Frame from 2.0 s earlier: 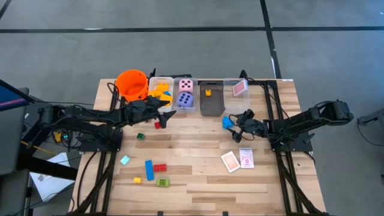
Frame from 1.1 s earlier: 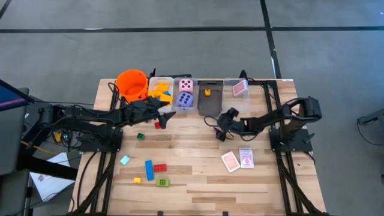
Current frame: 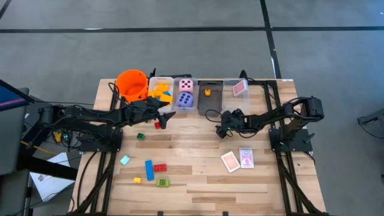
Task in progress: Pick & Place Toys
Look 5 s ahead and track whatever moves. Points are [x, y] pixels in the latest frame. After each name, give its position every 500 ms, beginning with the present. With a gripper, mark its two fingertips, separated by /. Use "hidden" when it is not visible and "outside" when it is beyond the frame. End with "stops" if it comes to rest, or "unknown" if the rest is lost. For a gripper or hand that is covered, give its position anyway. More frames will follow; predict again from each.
large blue toy block: hidden hidden [226, 122] [226, 122] [227, 122] [225, 121] [216, 121] [202, 116] [193, 129] [185, 129] [184, 129]
robot's left gripper: [170, 103]/[176, 112] [170, 103]/[176, 112] [170, 103]/[176, 112] [170, 103]/[176, 112] [170, 103]/[176, 112] [170, 103]/[176, 112] [170, 102]/[176, 111] [176, 107]/[179, 115] [180, 122]/[179, 130] [185, 124]/[184, 133] [189, 125]/[188, 133]
robot's right gripper: [219, 128]/[228, 118] [217, 128]/[226, 117] [219, 128]/[229, 117] [220, 127]/[230, 118] [223, 126]/[232, 119] [220, 125]/[228, 119] [211, 127]/[218, 118] [197, 123]/[203, 111] [190, 136]/[194, 122] [181, 137]/[184, 124] [181, 133]/[185, 121]

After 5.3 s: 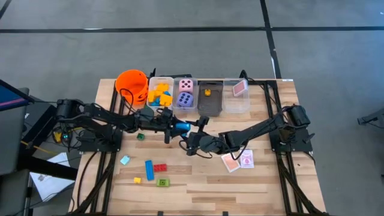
large blue toy block: [183, 128] [180, 122] [167, 103] [158, 90] stops
robot's left gripper: [188, 126]/[188, 132] [186, 121]/[187, 125] [167, 95]/[171, 98] [157, 86]/[161, 88] [156, 83]/[162, 87] [173, 101]/[176, 109] [182, 139]/[177, 150] [179, 150]/[174, 162] [179, 149]/[174, 162] [176, 124]/[179, 136] [153, 121]/[156, 130]
robot's right gripper: [181, 133]/[186, 120] [182, 133]/[189, 119] [185, 132]/[193, 120] [185, 132]/[193, 120] [185, 132]/[193, 120] [187, 146]/[194, 133] [213, 158]/[216, 144] [218, 149]/[225, 136] [234, 148]/[245, 139] [227, 155]/[238, 146] [206, 147]/[213, 135]

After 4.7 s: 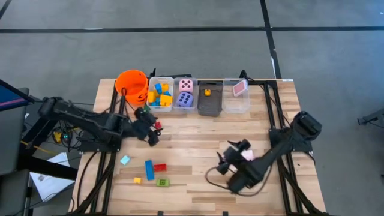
small red brick: [158, 125] [158, 125] [159, 126] hidden hidden hidden [164, 119] [169, 131] [178, 134] [179, 128] [179, 128]
robot's left gripper: [159, 118]/[164, 128] [153, 119]/[156, 128] [156, 121]/[159, 131] [157, 120]/[161, 130] [155, 123]/[159, 131] [153, 127]/[154, 131] [165, 118]/[166, 123] [172, 132]/[171, 136] [181, 134]/[179, 138] [183, 129]/[181, 133] [183, 129]/[181, 133]
robot's right gripper: [217, 151]/[227, 141] [203, 146]/[209, 134] [202, 153]/[208, 140] [201, 151]/[208, 138] [201, 151]/[207, 139] [200, 151]/[207, 139] [198, 149]/[204, 137] [186, 151]/[190, 137] [182, 140]/[188, 126] [179, 139]/[184, 125] [178, 138]/[184, 123]

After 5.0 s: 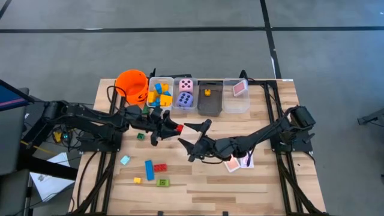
small red brick: [179, 128] [183, 130] [185, 131] [185, 132] [188, 127] [196, 106] hidden hidden hidden [216, 103] [216, 103]
robot's left gripper: [183, 129]/[181, 133] [189, 132]/[187, 136] [189, 133]/[187, 137] [189, 132]/[187, 137] [174, 121]/[171, 132] [169, 122]/[169, 132] [169, 122]/[169, 132] [169, 122]/[169, 132] [169, 123]/[169, 133] [173, 142]/[169, 154] [169, 157]/[167, 170]
robot's right gripper: [178, 138]/[184, 123] [178, 139]/[183, 125] [178, 138]/[183, 126] [181, 132]/[183, 127] [185, 128]/[188, 122] [192, 104]/[196, 98] [207, 91]/[212, 86] [208, 94]/[213, 89] [195, 125]/[198, 117] [188, 158]/[190, 148] [187, 156]/[190, 146]

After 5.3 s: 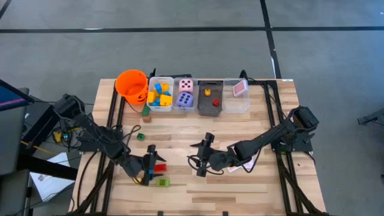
long red brick: [160, 168] [160, 168] [160, 168] [160, 168] [161, 167] [171, 159] [174, 157] [174, 156] [175, 156] [177, 157] [179, 160]
robot's left gripper: [166, 162]/[164, 175] [161, 161]/[160, 173] [158, 161]/[157, 173] [157, 162]/[157, 173] [158, 164]/[158, 171] [172, 159]/[172, 165] [172, 156]/[172, 162] [174, 156]/[173, 161] [174, 156]/[174, 160] [176, 158]/[176, 163] [180, 158]/[179, 163]
robot's right gripper: [187, 156]/[190, 146] [187, 154]/[190, 144] [188, 154]/[190, 145] [188, 154]/[191, 145] [188, 154]/[191, 145] [186, 150]/[188, 140] [185, 160]/[183, 151] [184, 166]/[182, 156] [183, 164]/[181, 153] [182, 163]/[180, 151] [183, 166]/[180, 154]

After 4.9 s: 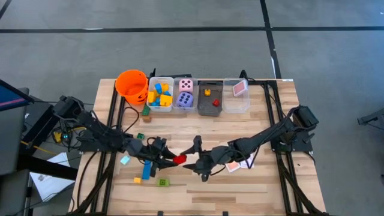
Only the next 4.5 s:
long red brick: [179, 160] [180, 160] [180, 160] [181, 162] [183, 157] [191, 128] hidden hidden [209, 105] [209, 105]
robot's left gripper: [179, 159]/[178, 164] [180, 157]/[179, 162] [180, 158]/[179, 162] [180, 160]/[177, 167] [175, 145]/[173, 156] [167, 119]/[168, 131] [167, 118]/[169, 129] [167, 119]/[169, 130] [167, 119]/[169, 130] [174, 150]/[171, 162]
robot's right gripper: [183, 167]/[180, 155] [183, 166]/[180, 155] [182, 163]/[181, 159] [182, 164]/[181, 159] [184, 162]/[183, 157] [192, 129]/[194, 124] [205, 100]/[209, 97] [209, 97]/[214, 92] [202, 119]/[208, 109] [192, 165]/[196, 151]

